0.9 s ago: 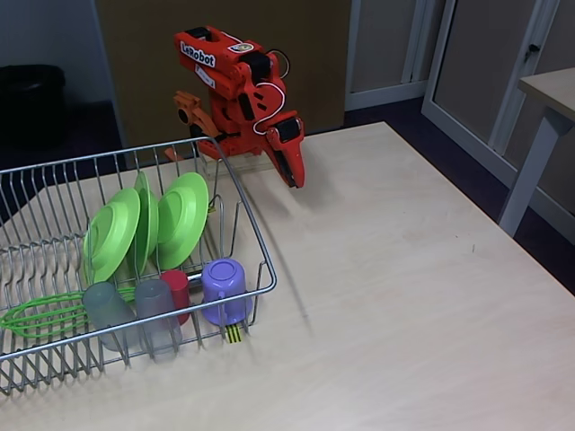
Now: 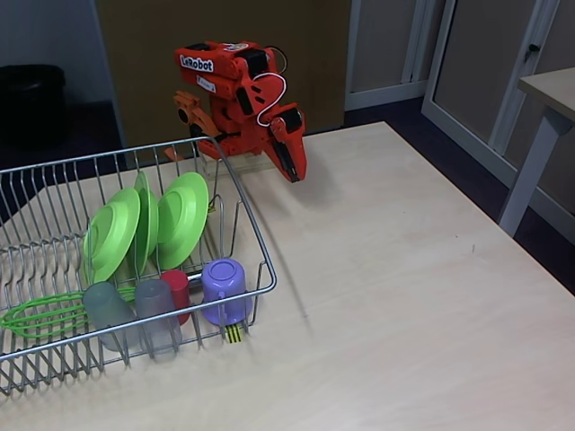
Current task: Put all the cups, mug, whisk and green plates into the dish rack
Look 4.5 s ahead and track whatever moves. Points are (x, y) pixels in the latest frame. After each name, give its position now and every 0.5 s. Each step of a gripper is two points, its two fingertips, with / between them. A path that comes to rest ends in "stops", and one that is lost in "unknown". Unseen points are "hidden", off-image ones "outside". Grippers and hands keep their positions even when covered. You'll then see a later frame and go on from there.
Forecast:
gripper: (293, 184)/(293, 184) (279, 189)/(279, 189) (271, 192)/(271, 192) stops

